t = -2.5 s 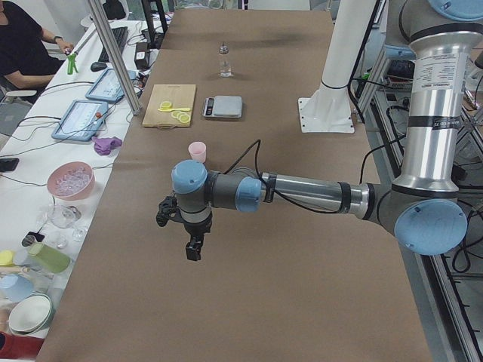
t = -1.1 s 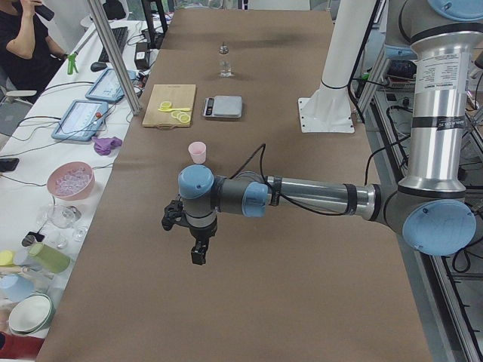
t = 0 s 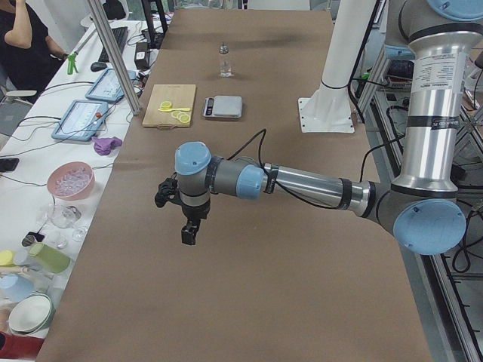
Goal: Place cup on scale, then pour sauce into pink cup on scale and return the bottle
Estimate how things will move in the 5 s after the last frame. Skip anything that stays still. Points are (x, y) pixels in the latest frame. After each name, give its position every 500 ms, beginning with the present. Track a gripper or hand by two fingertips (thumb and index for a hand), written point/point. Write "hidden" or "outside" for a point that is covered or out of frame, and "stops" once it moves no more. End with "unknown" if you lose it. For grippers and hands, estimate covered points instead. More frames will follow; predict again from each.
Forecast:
pink plastic cup: hidden hidden (198, 152) (198, 152) (198, 152) (198, 153) (198, 152) (201, 143) (208, 124) (215, 105) (220, 94)
black thermos flask: hidden hidden (48, 50) (46, 41) (41, 23) (37, 8) hidden hidden hidden hidden (58, 59)
hand (person's right) on the left: outside outside (50, 44)/(57, 48) (46, 35)/(54, 38) (40, 16)/(47, 19) (30, 4)/(36, 5) outside outside outside outside (57, 62)/(63, 64)
hand (person's left) on the right: (64, 57)/(68, 58) (63, 57)/(67, 58) (62, 57)/(67, 58) (63, 57)/(67, 58) (64, 57)/(68, 58) (64, 57)/(68, 58) (64, 57)/(68, 58) (63, 56)/(67, 57) (60, 54)/(66, 56) (57, 52)/(64, 54) (55, 51)/(63, 53)
robot's left gripper: (192, 243)/(203, 220) (186, 214)/(197, 193) (197, 174)/(200, 155) (198, 160)/(199, 143) (195, 161)/(195, 145) (196, 163)/(197, 149) (197, 160)/(197, 154) (196, 152)/(196, 151) (197, 122)/(197, 121) (215, 96)/(215, 96) (223, 98)/(223, 98)

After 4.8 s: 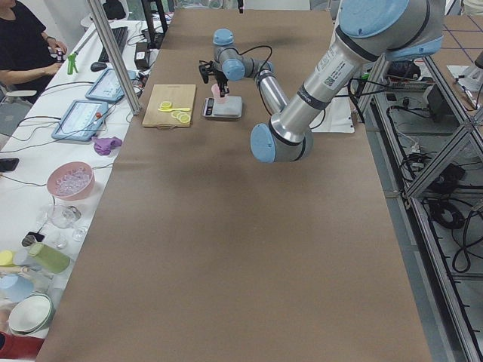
black thermos flask: (59, 60) (57, 59) (56, 58) (54, 57) (51, 56) (50, 56) (96, 92) (110, 103) stops
hand (person's right) on the left: (57, 63)/(63, 65) (57, 61)/(63, 62) (57, 58)/(64, 60) (57, 55)/(64, 57) (51, 53)/(59, 56) (48, 52)/(57, 56) (91, 84)/(99, 91) (93, 84)/(100, 91) (77, 69)/(83, 75) (60, 55)/(65, 59) outside
hand (person's left) on the right: (55, 51)/(63, 53) (55, 51)/(62, 53) (54, 50)/(61, 52) (54, 50)/(60, 52) (59, 51)/(65, 52) (64, 53)/(71, 53) stops
robot's left gripper: (222, 98)/(222, 97) (225, 99)/(224, 99) (226, 100)/(225, 99) (228, 98)/(224, 88) (225, 105)/(222, 93) (221, 116)/(219, 103) (219, 124)/(218, 111) (219, 128)/(217, 115) (218, 129)/(216, 115) stops
robot's right gripper: (242, 13)/(241, 9) (242, 13)/(240, 9) (241, 13)/(240, 9) (239, 12)/(238, 9) (240, 13)/(236, 9) (241, 25)/(237, 20) (244, 41)/(241, 36) (240, 46)/(238, 39) (237, 52)/(234, 45) (235, 57)/(232, 50) (229, 62)/(227, 54)

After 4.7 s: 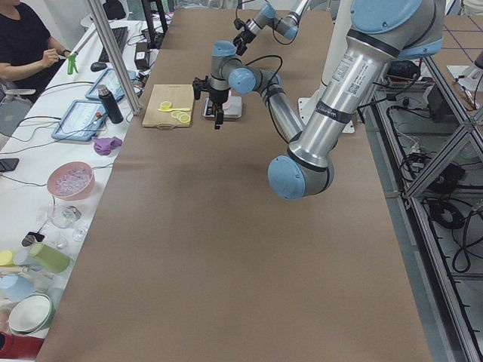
robot's left gripper: (217, 129)/(215, 116) (215, 130)/(213, 117) (214, 132)/(212, 118) (214, 132)/(212, 119) (215, 132)/(212, 119) (214, 132)/(212, 119) (210, 132)/(209, 119) (205, 153)/(207, 139) (197, 172)/(203, 158) (196, 181)/(203, 166) (195, 189)/(202, 174)
robot's right gripper: (233, 58)/(230, 51) (228, 64)/(226, 56) (227, 67)/(225, 59) (227, 68)/(225, 59) (226, 68)/(225, 60) (224, 67)/(223, 61) (222, 63)/(220, 56) (218, 59)/(216, 50) stops

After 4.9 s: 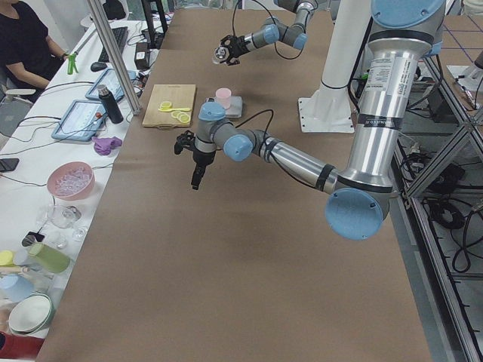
clear glass sauce bottle: (220, 55) (218, 60) (217, 65) (215, 69) (214, 70) (214, 69) (213, 68) (213, 66) (214, 61) (215, 55) (216, 49)
robot's left gripper: (195, 189)/(202, 174) (195, 196)/(201, 181) (196, 207)/(201, 191) stops
robot's right gripper: (220, 62)/(216, 50) (220, 60)/(216, 49) (218, 68)/(213, 57) (215, 74)/(211, 64) (214, 73)/(210, 63) (214, 71)/(210, 63) (214, 70)/(209, 62) (214, 69)/(209, 62) (215, 73)/(211, 63) (216, 74)/(213, 63) (216, 55)/(212, 43)

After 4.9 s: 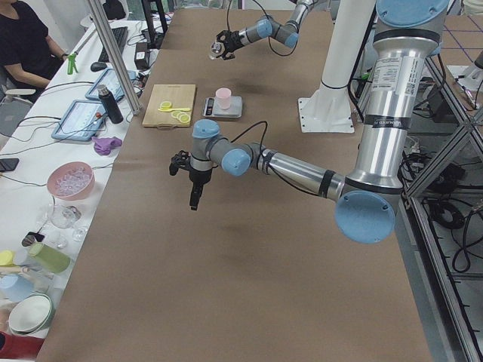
clear glass sauce bottle: (216, 51) (214, 40) (214, 33) (215, 35) (215, 37) (216, 39) (217, 41) stops
robot's right gripper: (216, 57)/(213, 45) (215, 44)/(212, 34) (215, 39)/(213, 31) (215, 42)/(214, 36) (216, 42)/(215, 36) (216, 44)/(216, 39) (217, 46)/(217, 41) stops

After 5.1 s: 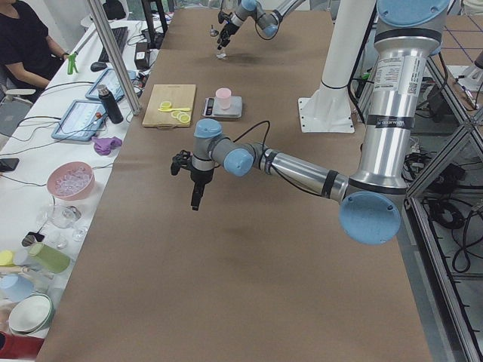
robot's left gripper: (195, 209)/(200, 193) (195, 210)/(200, 194) (195, 210)/(200, 194) (197, 212)/(202, 196) (198, 213)/(203, 197) (197, 212)/(202, 193) (191, 236)/(201, 214) (204, 269)/(212, 241) stops
robot's right gripper: (219, 49)/(218, 43) (220, 49)/(219, 41) (224, 48)/(223, 40) (234, 39)/(232, 33) (231, 17)/(230, 11) (226, 7)/(226, 0) (230, 8)/(230, 1) (237, 13)/(238, 6) (240, 11)/(242, 5) (245, 11)/(248, 5) (246, 9)/(249, 4)

